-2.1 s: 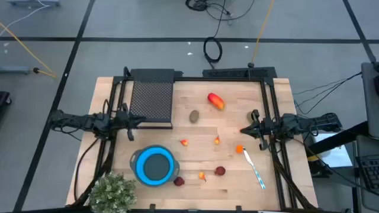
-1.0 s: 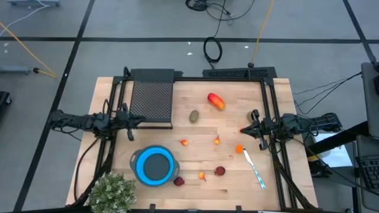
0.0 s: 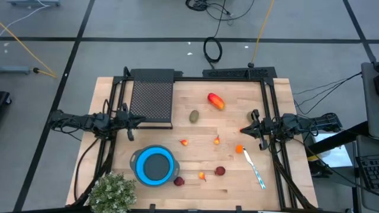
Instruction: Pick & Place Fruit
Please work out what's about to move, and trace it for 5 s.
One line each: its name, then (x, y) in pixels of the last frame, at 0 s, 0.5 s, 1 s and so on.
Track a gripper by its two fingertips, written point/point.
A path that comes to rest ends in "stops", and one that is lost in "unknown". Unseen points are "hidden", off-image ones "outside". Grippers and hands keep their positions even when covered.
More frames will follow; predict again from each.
robot's left gripper: (146, 118)/(146, 119) (146, 118)/(146, 119) (146, 117)/(146, 118) (145, 117)/(145, 118) (140, 121)/(139, 122) (160, 135)/(160, 136) (169, 147)/(169, 148) (170, 156)/(171, 157) (170, 157)/(170, 157) (166, 152)/(166, 153) (165, 152)/(166, 152)

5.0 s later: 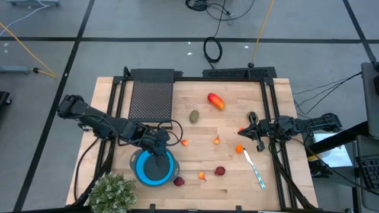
blue and gray colander: (155, 166) (155, 166) (155, 166) (155, 166) (155, 166) (155, 166) (155, 168) (155, 169) (155, 171) (155, 168) (162, 161)
robot's left gripper: (165, 152)/(166, 152) (166, 147)/(168, 151) (163, 147)/(165, 159) (151, 143)/(154, 155) (147, 142)/(150, 153) (148, 143)/(151, 154) (149, 146)/(151, 154) (150, 151)/(151, 154) (149, 154)/(149, 155) (145, 152)/(145, 153) (149, 142)/(149, 142)

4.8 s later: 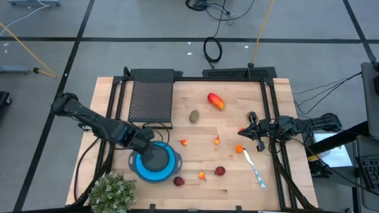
blue and gray colander: (155, 162) (172, 161) (187, 160) (195, 157) (199, 135) (199, 108) (201, 134) (186, 144) (178, 127) (168, 102) (158, 81)
robot's left gripper: (146, 146)/(146, 146) (157, 139)/(157, 139) (180, 142)/(180, 142) (186, 136)/(186, 136) (185, 115)/(185, 115) (179, 99)/(179, 99) (186, 128)/(186, 128) (168, 136)/(169, 136) (163, 119)/(163, 119) (153, 95)/(153, 95) (142, 79)/(142, 79)

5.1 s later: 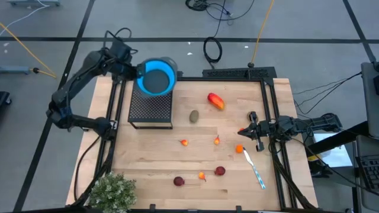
blue and gray colander: (156, 78) (158, 70) (154, 73) (152, 75) stops
robot's left gripper: (140, 77)/(140, 77) (143, 71)/(143, 71) (139, 75)/(139, 75) (136, 77)/(136, 77) (135, 79)/(135, 79) (135, 80)/(136, 79) (135, 80)/(136, 80) (135, 80)/(136, 79) (133, 79)/(139, 78) (130, 78)/(138, 77) (126, 69)/(134, 67)

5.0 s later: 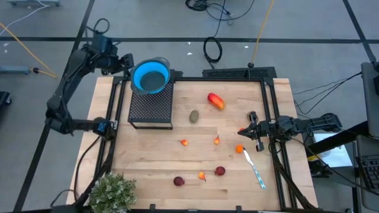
robot's left gripper: (126, 69)/(134, 66) (131, 60)/(137, 60) (142, 63)/(143, 64) (149, 73)/(149, 73) (158, 91)/(158, 91) (157, 95)/(157, 95) (158, 109)/(158, 109) (152, 116)/(152, 116) (144, 118)/(144, 118) (139, 118)/(139, 118) (136, 118)/(136, 118)
robot's right gripper: (237, 134)/(237, 134) (237, 134)/(237, 134) (237, 134)/(237, 134) (238, 133)/(238, 133) (238, 133)/(238, 133) (238, 133)/(238, 133) (239, 128)/(239, 128) (240, 121)/(240, 121) (233, 117)/(233, 117) (223, 115)/(223, 115) (215, 115)/(215, 115)

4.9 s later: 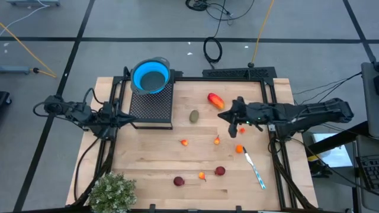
robot's left gripper: (137, 119)/(137, 119) (134, 119)/(134, 119) (132, 122)/(132, 122) (132, 125)/(132, 125) (135, 127)/(135, 127) (136, 128)/(136, 129) (136, 128)/(136, 128) (136, 126)/(136, 126) stops
robot's right gripper: (218, 115)/(218, 115) (211, 112)/(211, 112) (207, 106)/(207, 106) (211, 96)/(212, 93) (211, 93)/(217, 85) (211, 97)/(218, 87) (215, 102)/(221, 92) (216, 105)/(221, 96) (217, 105)/(223, 96) (216, 107)/(222, 98) (215, 107)/(220, 100)

